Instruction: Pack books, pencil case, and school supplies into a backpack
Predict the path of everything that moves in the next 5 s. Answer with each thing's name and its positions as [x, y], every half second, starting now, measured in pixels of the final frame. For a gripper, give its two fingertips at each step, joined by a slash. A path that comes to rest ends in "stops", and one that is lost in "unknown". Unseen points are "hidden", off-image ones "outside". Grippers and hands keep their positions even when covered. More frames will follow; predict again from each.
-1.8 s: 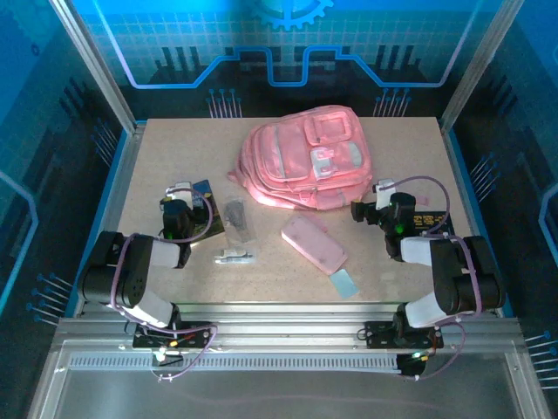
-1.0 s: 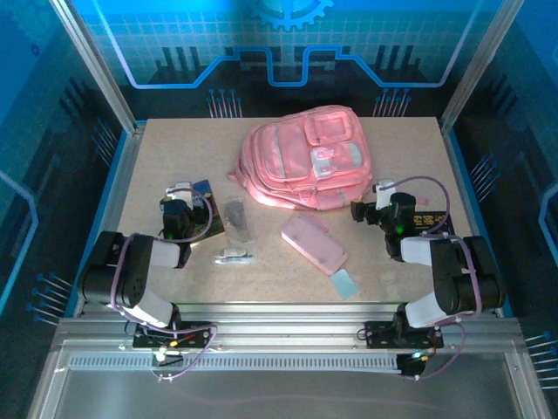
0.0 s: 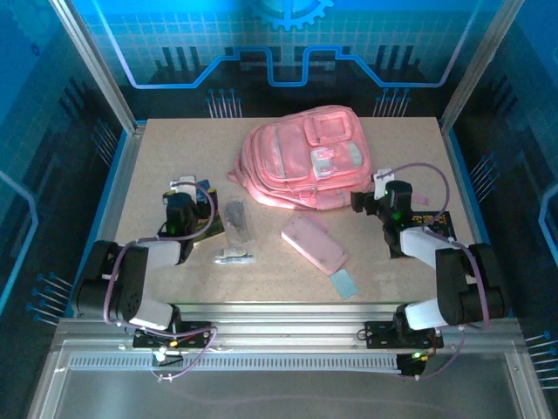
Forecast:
pink backpack: [305, 158] [305, 158] [305, 158] [311, 156] [321, 157] [319, 160] [311, 164] [306, 166] [304, 167] stops
pink pencil case: [314, 244] [314, 244] [314, 244] [314, 244] [314, 244] [315, 248] [317, 253] [319, 256] stops
light blue sticky note pad: [344, 284] [344, 284] [344, 284] [344, 284] [344, 284] [346, 286] [350, 290] [353, 292] stops
robot's left gripper: [172, 189]/[203, 186] [184, 182]/[213, 172] [197, 195]/[222, 181] [212, 197]/[234, 182] [239, 171]/[260, 156] [265, 173]/[265, 173] [289, 204]/[309, 196] [238, 171]/[264, 161] [264, 176]/[264, 176] [285, 198]/[303, 189] [235, 183]/[257, 167]
robot's right gripper: [361, 197]/[389, 184] [343, 191]/[372, 193] [321, 199]/[340, 212] [332, 193]/[332, 193] [361, 185]/[362, 185] [360, 185]/[360, 185] [348, 156]/[366, 160] [347, 178]/[371, 180] [337, 198]/[345, 200] [344, 151]/[360, 154] [351, 158]/[372, 160]

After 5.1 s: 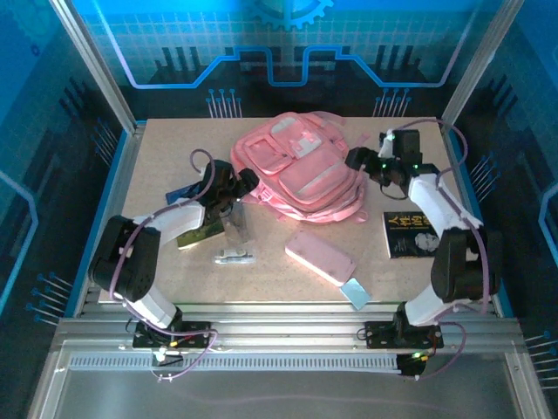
pink backpack: [301, 166] [299, 163] [296, 160] [296, 158] [303, 158] [304, 158] [305, 159] [304, 159] [304, 157] [312, 156] [308, 155]
clear plastic ruler set pouch: [236, 222] [237, 218] [238, 213] stops
robot's left gripper: [229, 190]/[250, 173] [242, 182]/[255, 170] [251, 174]/[251, 174] [260, 175]/[260, 175] [271, 164]/[271, 164] [272, 168]/[272, 168] [269, 171]/[269, 171] [265, 169]/[266, 169] [265, 163]/[265, 163] [250, 161]/[264, 140] [267, 184]/[274, 162]
robot's right gripper: [348, 166]/[370, 167] [328, 208]/[349, 207] [330, 211]/[348, 212] [341, 181]/[359, 182] [312, 196]/[323, 191] [287, 207]/[296, 202] [291, 195]/[295, 193] [300, 198]/[301, 198] [342, 206]/[342, 206] [301, 204]/[301, 204] [288, 199]/[288, 199]

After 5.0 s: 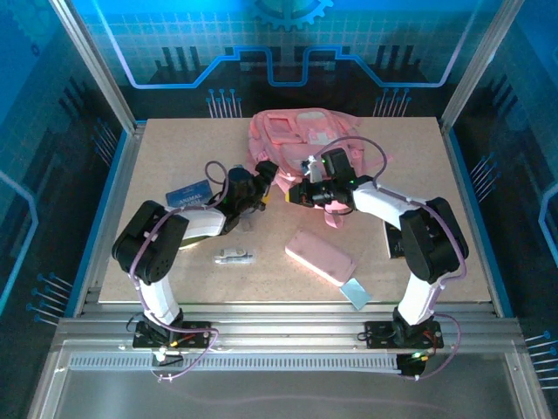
pink backpack: [308, 155] [313, 157] [314, 156] [317, 159] [319, 161] [316, 161] [314, 161] stops
robot's left gripper: [266, 185]/[273, 162] [288, 172]/[288, 172] [275, 166]/[275, 166] [286, 167]/[286, 167] [290, 171]/[290, 171] [287, 173]/[287, 173] [285, 173]/[285, 173] [291, 169]/[291, 169] [295, 167]/[295, 167] [292, 166]/[292, 166] [287, 162]/[287, 162]
robot's right gripper: [288, 199]/[288, 199] [293, 209]/[293, 209] [343, 211]/[344, 211] [306, 211]/[314, 208] [305, 202]/[316, 199] [301, 202]/[311, 200] [307, 199]/[308, 199] [318, 196]/[319, 196] [321, 196]/[322, 195] [322, 202]/[330, 198] [310, 213]/[322, 207]

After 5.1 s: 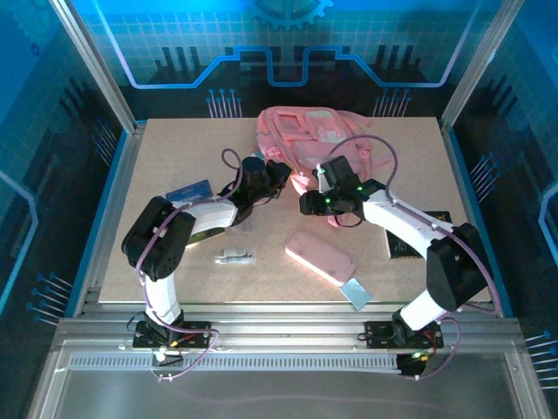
pink backpack: [314, 158] [314, 158] [314, 158] [314, 156] [311, 155] [307, 155] [304, 155] [304, 156] [300, 153] [307, 154] [315, 157]
robot's left gripper: [288, 162]/[288, 162] [288, 163]/[288, 163] [285, 163]/[285, 163] [276, 157]/[276, 157] [243, 174]/[256, 152] [254, 183]/[263, 165] [271, 181]/[271, 181] [264, 174]/[264, 173] [263, 167]/[264, 166] [293, 180]/[294, 180] [282, 187]/[301, 171]
robot's right gripper: [305, 209]/[317, 203] [306, 198]/[314, 196] [310, 198]/[310, 197] [342, 210]/[343, 210] [306, 195]/[307, 195] [275, 194]/[275, 194] [301, 215]/[301, 214] [351, 212]/[351, 212] [358, 175]/[359, 175] [355, 175]/[374, 172] [390, 217]/[421, 225]

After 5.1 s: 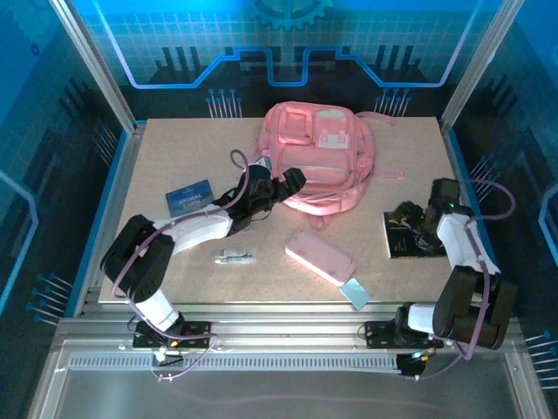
black book with yellow title: [421, 234] [419, 233] [405, 221] [389, 206] [389, 205] [386, 200] [382, 193] [381, 185] [375, 168] [341, 161] [335, 163]
robot's left gripper: [278, 183]/[299, 170] [284, 176]/[309, 170] [307, 179]/[330, 176] [322, 171]/[342, 169] [350, 184]/[367, 185] [351, 192]/[366, 194] [347, 194]/[361, 195] [344, 193]/[362, 195] [309, 158]/[332, 150] [321, 156]/[333, 146] [322, 151]/[324, 149]
robot's right gripper: [397, 226]/[427, 237] [409, 237]/[432, 258] [394, 226]/[418, 233] [392, 209]/[410, 213] [402, 215]/[420, 224] [397, 210]/[408, 216] [390, 194]/[401, 198] [375, 202]/[378, 203] [373, 185]/[376, 185] [343, 179]/[345, 179] [340, 180]/[345, 179]

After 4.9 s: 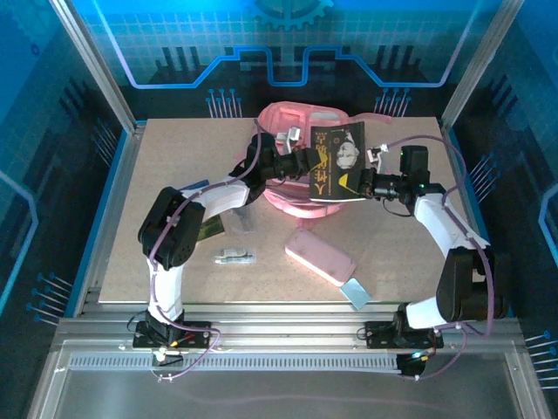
black book with yellow title: [337, 162] [323, 165] [321, 163] [335, 163] [377, 169] [387, 178] [385, 179] [398, 179] [390, 181] [354, 183] [324, 168]
robot's left gripper: [323, 152]/[325, 150] [310, 154]/[311, 152] [307, 154]/[308, 152] [304, 162]/[313, 151] [298, 146]/[320, 155] [291, 167]/[308, 185] [297, 177]/[302, 184] [307, 179]/[307, 179] [314, 145]/[314, 145] [312, 128]/[312, 128] [314, 128]/[314, 128]
robot's right gripper: [342, 182]/[344, 182] [326, 198]/[345, 202] [321, 178]/[336, 186] [335, 175]/[338, 177] [385, 181]/[387, 183] [390, 190]/[392, 191] [390, 190]/[392, 191] [399, 189]/[401, 191] [406, 195]/[409, 196] [361, 194]/[363, 195] [324, 175]/[326, 176]

